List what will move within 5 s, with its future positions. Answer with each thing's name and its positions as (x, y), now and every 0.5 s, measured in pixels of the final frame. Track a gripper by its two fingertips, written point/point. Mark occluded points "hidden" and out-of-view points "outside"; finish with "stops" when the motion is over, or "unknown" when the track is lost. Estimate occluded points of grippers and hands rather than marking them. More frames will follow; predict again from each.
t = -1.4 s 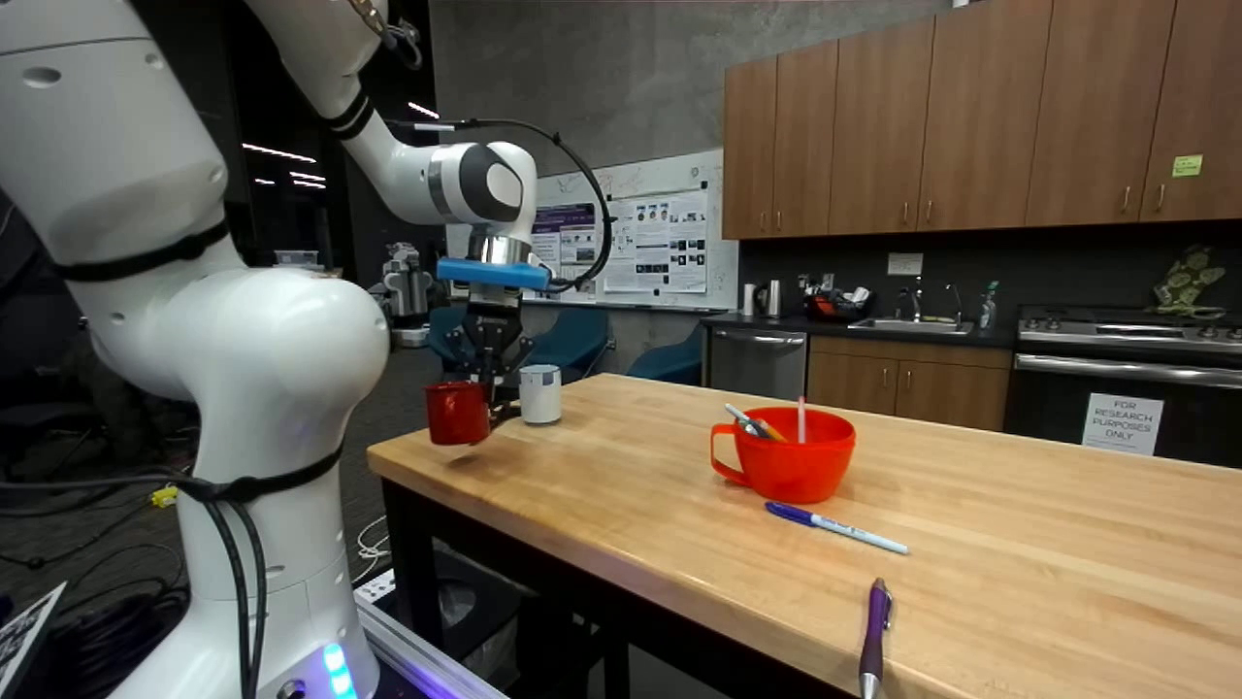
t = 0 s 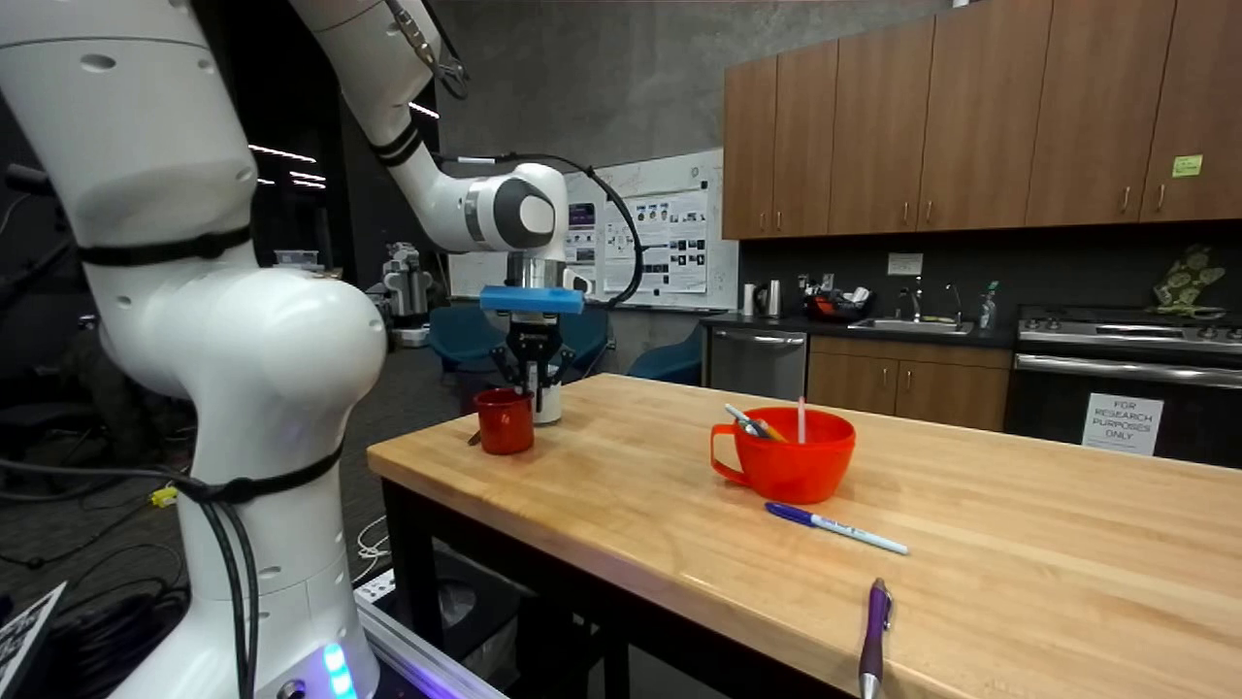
gripper: (537, 411)/(526, 411) (552, 394)/(512, 392) (550, 362)/(492, 361) (594, 315)/(536, 326) (661, 258)/(600, 279) (672, 251)/(610, 272) (672, 251)/(610, 272) (678, 249)/(619, 270) (746, 245)/(688, 272) (769, 246)/(710, 273) (769, 246)/(710, 273)

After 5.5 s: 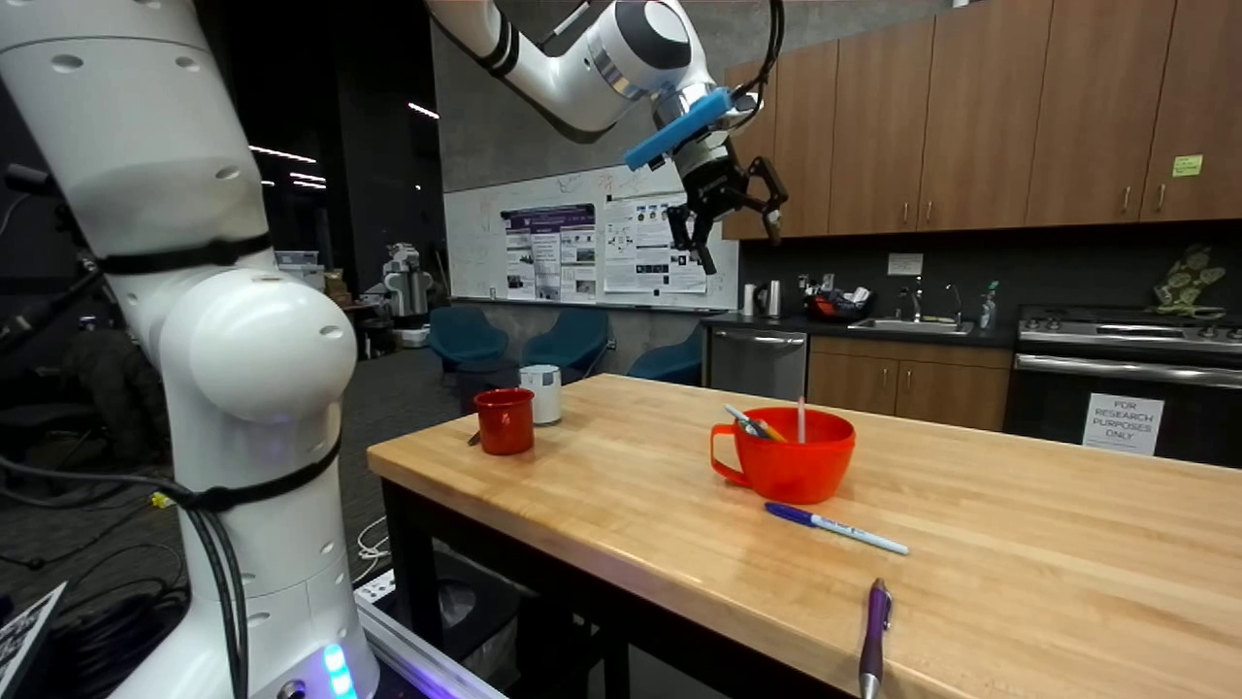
gripper: (775, 248)/(714, 274) (880, 243)/(794, 273) (963, 268)/(846, 288) (1002, 323)/(866, 336) (976, 407)/(849, 407) (962, 476)/(832, 462) (944, 528)/(814, 506) (952, 569)/(822, 545) (960, 605)/(831, 579) (946, 629)/(831, 602) (933, 611)/(890, 603)

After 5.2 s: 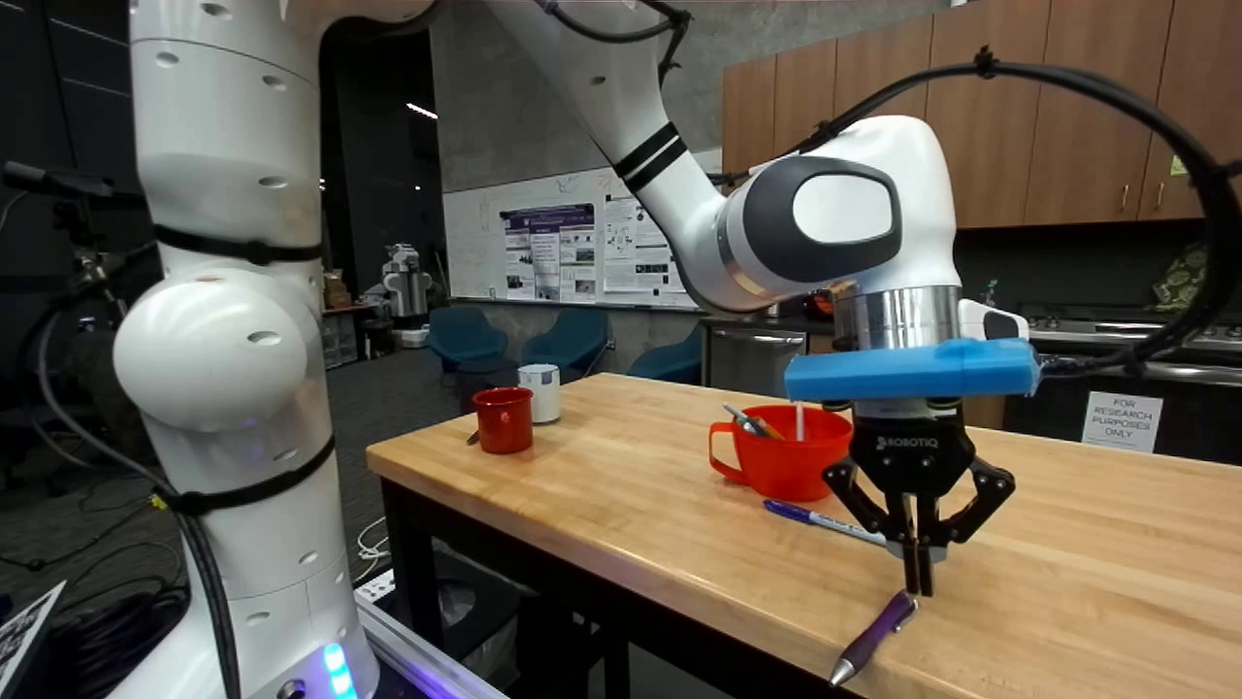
purple pen: (875, 635) (875, 635) (875, 635) (875, 635) (875, 635) (877, 635) (881, 620) (865, 502) (820, 411) (789, 372) (764, 342)
gripper: (929, 597)/(916, 595) (932, 601)/(889, 592) (957, 587)/(851, 548) (973, 622)/(846, 568) (960, 648)/(837, 591) (935, 651)/(853, 614) (905, 627)/(884, 619) (882, 500)/(864, 494) (823, 393)/(808, 390) (787, 366)/(774, 364) (768, 331)/(756, 330)

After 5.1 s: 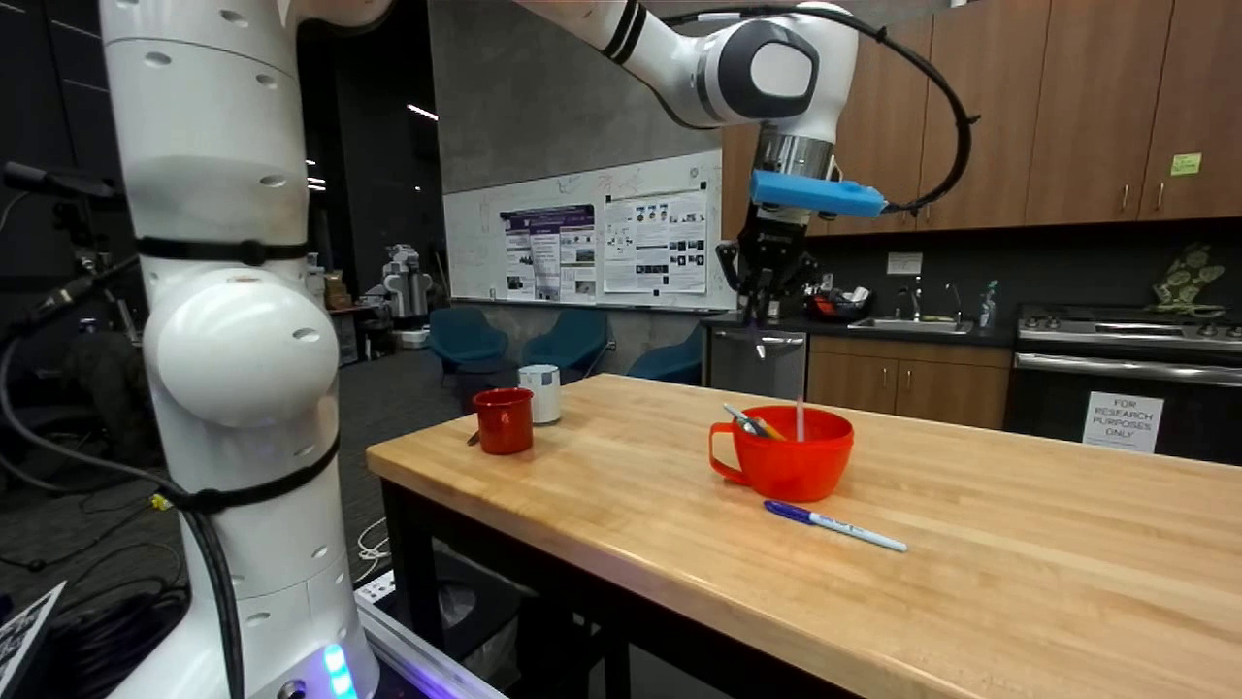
purple pen: (757, 334) (743, 357) (764, 378) (785, 398) (793, 409) (793, 415) (782, 415) stops
gripper: (755, 328)/(744, 327) (743, 351)/(733, 349) (785, 367)/(774, 365) (782, 399)/(771, 396) (796, 407)/(785, 403) (802, 409)/(774, 398) (792, 360)/(736, 341) (824, 312)/(764, 297) (879, 314)/(815, 299) (926, 342)/(871, 332) (920, 423)/(889, 411)

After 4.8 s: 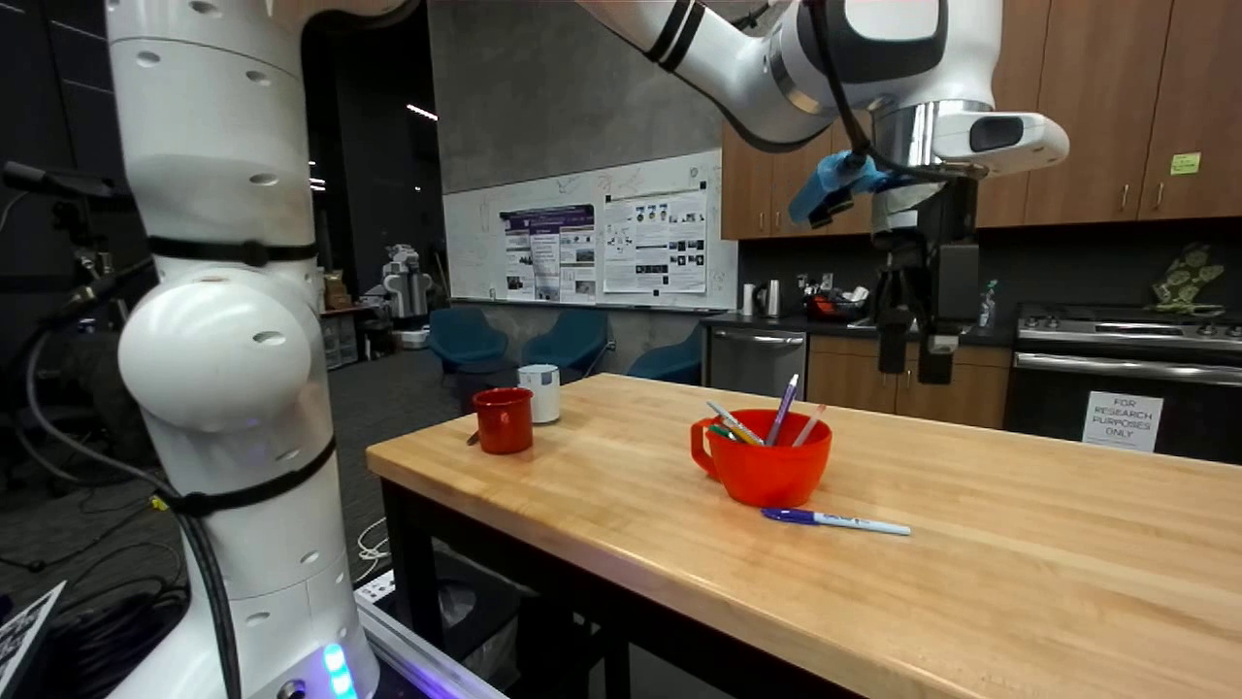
blue-capped marker: (834, 522) (834, 522) (834, 522) (834, 522) (834, 522) (853, 505) (879, 482) (922, 371) (871, 352) (873, 348) (839, 371)
gripper: (932, 385)/(891, 375) (902, 465)/(886, 450) (876, 506)/(873, 489) (868, 534)/(866, 515) (869, 530)/(868, 520) (875, 536)/(875, 534) (914, 493)/(913, 490) (964, 371)/(961, 369) (896, 347)/(894, 346) (913, 334)/(913, 334) (861, 357)/(861, 358)

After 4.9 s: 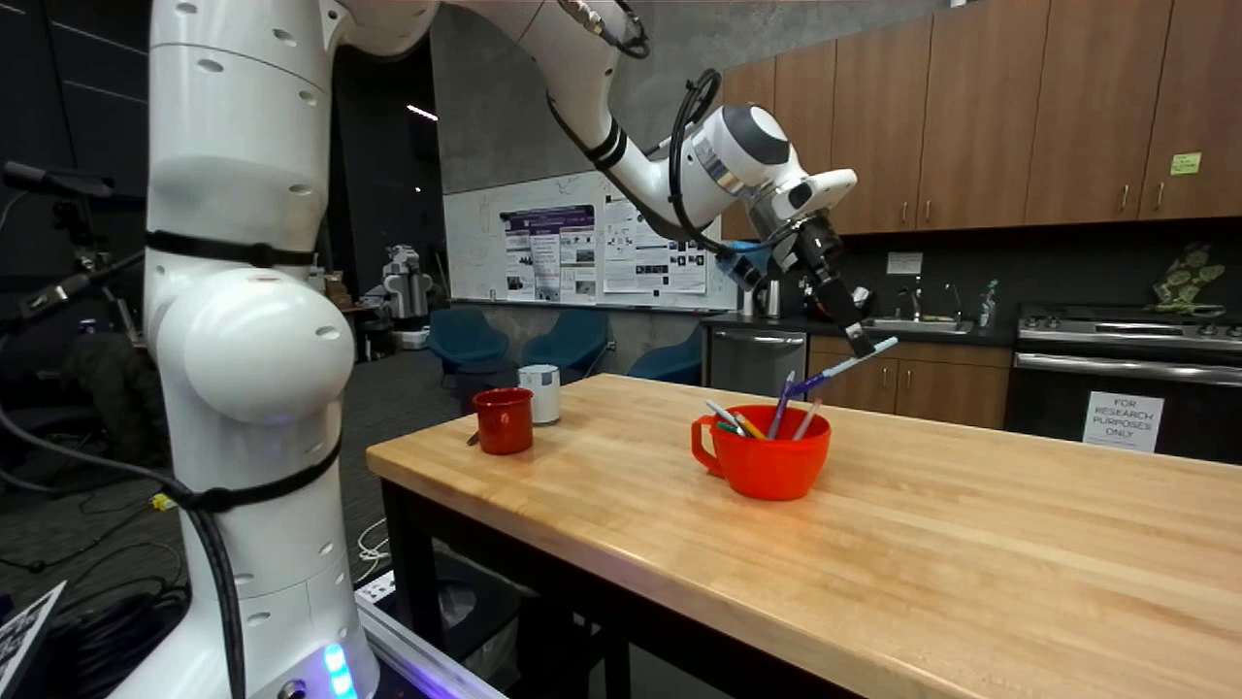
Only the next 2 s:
blue-capped marker: (840, 367) (828, 393) (815, 420) stops
gripper: (868, 355)/(868, 355) (843, 376)/(844, 377) (813, 401)/(815, 404) (800, 363)/(808, 371) (759, 319)/(755, 327)

